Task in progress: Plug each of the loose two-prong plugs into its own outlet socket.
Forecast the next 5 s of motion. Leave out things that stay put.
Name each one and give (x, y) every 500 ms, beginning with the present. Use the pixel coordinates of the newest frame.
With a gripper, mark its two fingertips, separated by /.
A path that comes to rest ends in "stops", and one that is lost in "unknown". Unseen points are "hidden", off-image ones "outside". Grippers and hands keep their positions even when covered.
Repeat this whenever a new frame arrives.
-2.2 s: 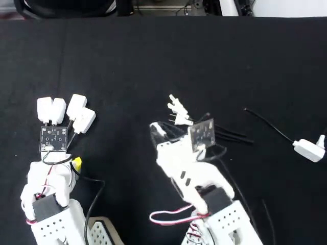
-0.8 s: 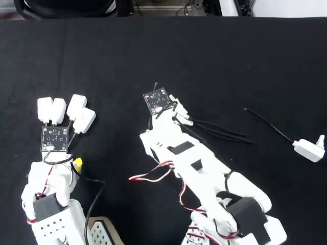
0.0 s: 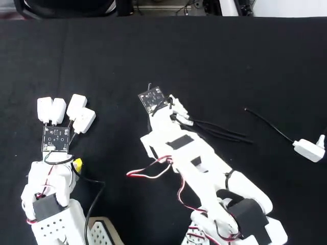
left gripper: (81, 159)/(54, 154) (81, 159)/(54, 154) (81, 159)/(54, 154) (81, 159)/(54, 154) (76, 154)/(50, 150) (71, 149)/(45, 146) (71, 133)/(43, 129) (100, 130)/(73, 116) (110, 136)/(83, 119) (107, 126)/(81, 113) (101, 118)/(78, 109)
right gripper: (152, 121)/(160, 117) (152, 121)/(160, 117) (153, 122)/(161, 118) (153, 122)/(161, 118) (162, 121)/(170, 118) (170, 120)/(179, 117) (190, 121)/(198, 119) stops

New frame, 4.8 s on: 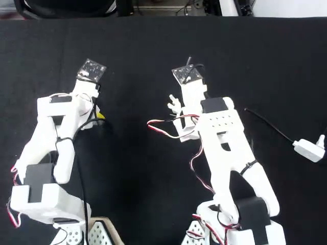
left gripper: (105, 119)/(79, 109) (92, 118)/(75, 111) (95, 121)/(77, 112) (100, 126)/(81, 116) (104, 133)/(84, 120) (99, 126)/(79, 116) (95, 125)/(78, 115) (93, 124)/(77, 115) (93, 122)/(77, 114) (117, 142)/(102, 132) (132, 156)/(116, 144)

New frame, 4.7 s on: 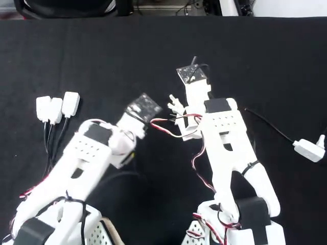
white outlet socket with black cord: hidden hidden hidden (112, 144) (112, 144) (112, 144) (114, 143) hidden (137, 142) stops
left gripper: (133, 156)/(118, 145) (132, 155)/(115, 143) (127, 151)/(107, 137) (119, 143)/(96, 129) (120, 150)/(95, 134) (121, 157)/(102, 136) (120, 153)/(107, 136) (135, 149)/(124, 133) (144, 161)/(129, 135) (142, 160)/(116, 134) (129, 157)/(98, 136)

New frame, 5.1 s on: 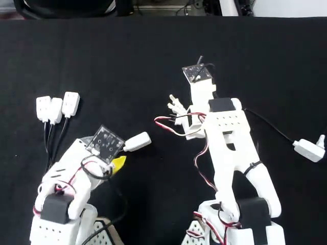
white outlet socket with black cord: (137, 142) (137, 142) (138, 144) (140, 152) (143, 163) (143, 163) (143, 162) (146, 155) (154, 138) stops
left gripper: (126, 156)/(94, 137) (129, 143)/(98, 127) (132, 133)/(102, 120) (136, 141)/(108, 126) (138, 150)/(111, 132) (126, 154)/(101, 133) (128, 181)/(122, 149) (142, 166)/(135, 149) (148, 150)/(139, 135) (140, 149)/(127, 133) (106, 149)/(86, 138)
right gripper: (196, 122)/(204, 120) (196, 122)/(204, 120) (196, 122)/(204, 120) (196, 122)/(204, 120) (196, 122)/(204, 120) (196, 122)/(204, 120) (196, 122)/(204, 120) (197, 122)/(205, 121) (202, 122)/(211, 121) (200, 122)/(208, 121) (187, 124)/(195, 122)

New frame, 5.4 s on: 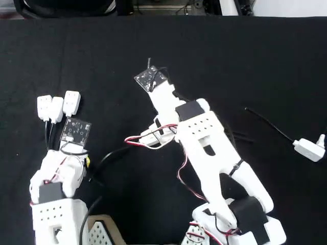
white outlet socket with black cord: (153, 136) (153, 136) (153, 136) (153, 136) (153, 136) (153, 136) (153, 136) (153, 136) (154, 137) (154, 138) (171, 145)
right gripper: (167, 128)/(174, 124) (158, 133)/(166, 128) (161, 131)/(169, 127) (162, 130)/(170, 127) (162, 130)/(170, 127) (162, 130)/(170, 127) (161, 131)/(169, 128) (160, 132)/(168, 129) (160, 133)/(168, 130) (160, 134)/(168, 131) (177, 142)/(185, 139)

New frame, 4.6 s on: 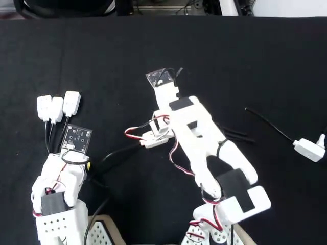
white outlet socket with black cord: (154, 138) (175, 147) (228, 151) (289, 165) (304, 171) (307, 175) (310, 179) stops
right gripper: (160, 134)/(168, 131) (181, 144)/(189, 141) (236, 148)/(244, 149) (299, 162)/(304, 168) (301, 154)/(308, 161) (288, 141)/(298, 147) (274, 129)/(287, 134) (205, 117)/(218, 122) (177, 114)/(190, 120) (177, 116)/(189, 122) (175, 114)/(186, 122)

